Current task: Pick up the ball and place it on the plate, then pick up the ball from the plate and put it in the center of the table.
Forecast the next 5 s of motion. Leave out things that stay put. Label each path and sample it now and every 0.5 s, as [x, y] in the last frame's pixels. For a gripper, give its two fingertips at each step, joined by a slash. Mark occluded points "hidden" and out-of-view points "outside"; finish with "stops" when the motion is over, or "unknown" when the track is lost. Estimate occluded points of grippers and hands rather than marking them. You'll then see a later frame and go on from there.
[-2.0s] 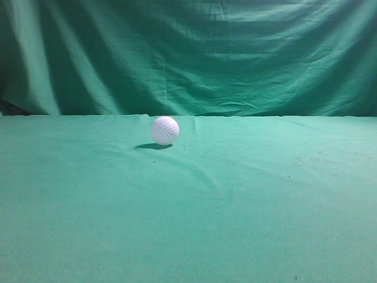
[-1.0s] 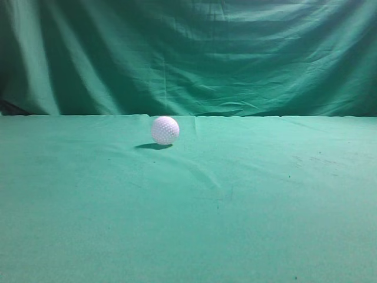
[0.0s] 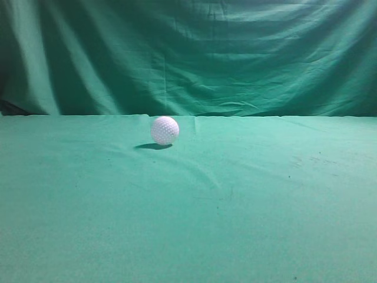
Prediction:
white dimpled ball: [165, 130] [165, 130] [165, 130] [165, 130] [165, 130] [165, 130] [164, 130] [137, 102] [101, 52] hidden hidden
left gripper: outside outside outside [114, 70]/[128, 64] [137, 101]/[181, 90] [139, 123]/[178, 118] [141, 137]/[175, 135] [126, 111]/[149, 107] [88, 62]/[114, 55] outside outside

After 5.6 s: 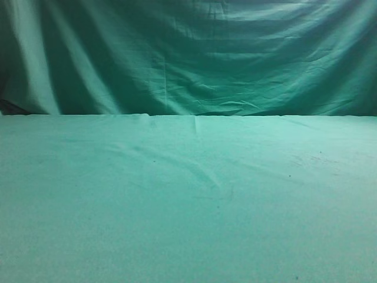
white dimpled ball: hidden hidden hidden hidden hidden [4, 145] [95, 151] [187, 154] [242, 153] [257, 150] [259, 150]
right gripper: outside outside outside outside outside outside outside outside [345, 60]/[370, 64] [247, 116]/[311, 115] [219, 147]/[283, 143]

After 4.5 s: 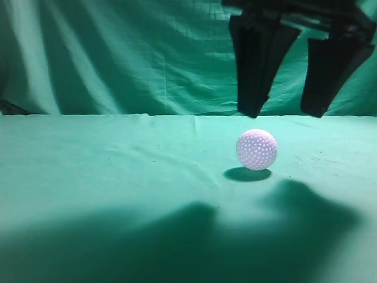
white dimpled ball: [257, 150] [259, 150] [259, 150] [234, 101] [177, 70] [124, 116] [109, 131] [103, 133] stops
right gripper: [249, 115]/[312, 114] [220, 146]/[284, 142] [227, 163]/[284, 158] [215, 112]/[252, 112] [161, 79]/[193, 81] [106, 127]/[139, 127] [89, 135]/[139, 134] [116, 21]/[136, 24] outside outside outside

